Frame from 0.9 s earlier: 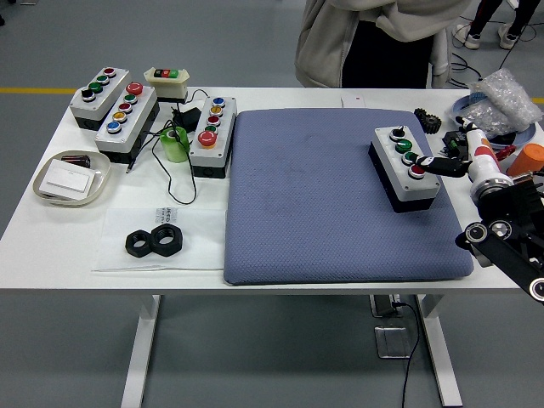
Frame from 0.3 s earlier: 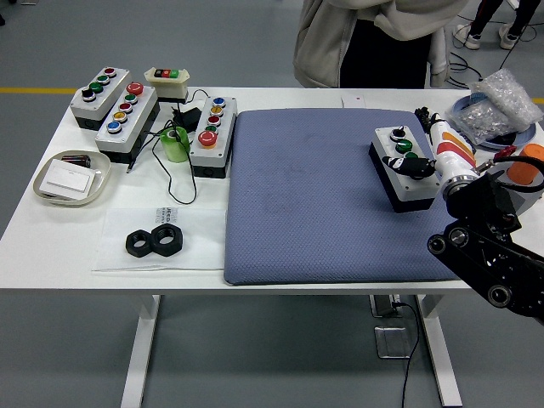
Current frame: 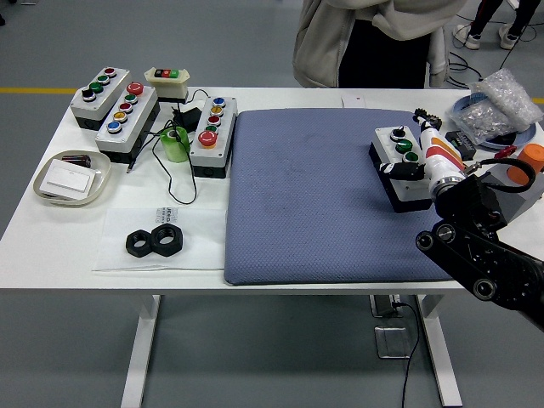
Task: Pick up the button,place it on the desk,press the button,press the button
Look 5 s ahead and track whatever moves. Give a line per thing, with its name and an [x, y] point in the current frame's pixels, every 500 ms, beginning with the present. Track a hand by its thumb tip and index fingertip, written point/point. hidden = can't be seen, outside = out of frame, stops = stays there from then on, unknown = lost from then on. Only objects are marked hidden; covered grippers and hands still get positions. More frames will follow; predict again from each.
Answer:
grey four-button control box: [405, 168] [405, 168] [408, 165] [406, 156] [360, 165] [336, 209] [347, 217] stops
white and black robot hand: [379, 168]/[416, 116] [388, 178]/[426, 138] [401, 187]/[435, 153] [404, 178]/[435, 141] [372, 194]/[384, 144] [360, 233]/[348, 181] [371, 239]/[350, 189] [366, 234]/[343, 167] [372, 184]/[370, 115] [384, 188]/[374, 166] [390, 199]/[377, 195]

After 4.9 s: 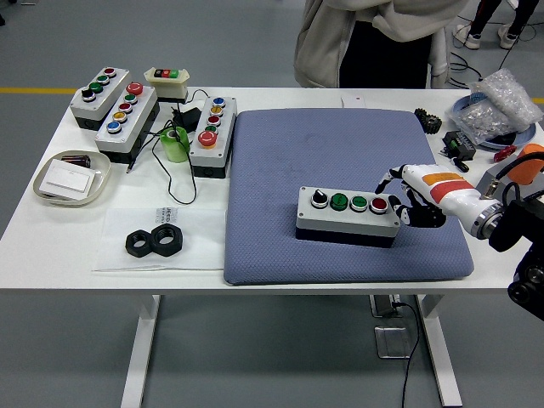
white and black robot hand: [390, 197]/[377, 193] [391, 208]/[378, 201] [387, 208]/[373, 200] [375, 200]/[362, 194] [368, 208]/[356, 202] [369, 211]/[357, 205] [378, 170]/[365, 147] [424, 99]/[436, 48] [514, 62]/[528, 46] [523, 90]/[534, 74] [530, 112]/[538, 96]

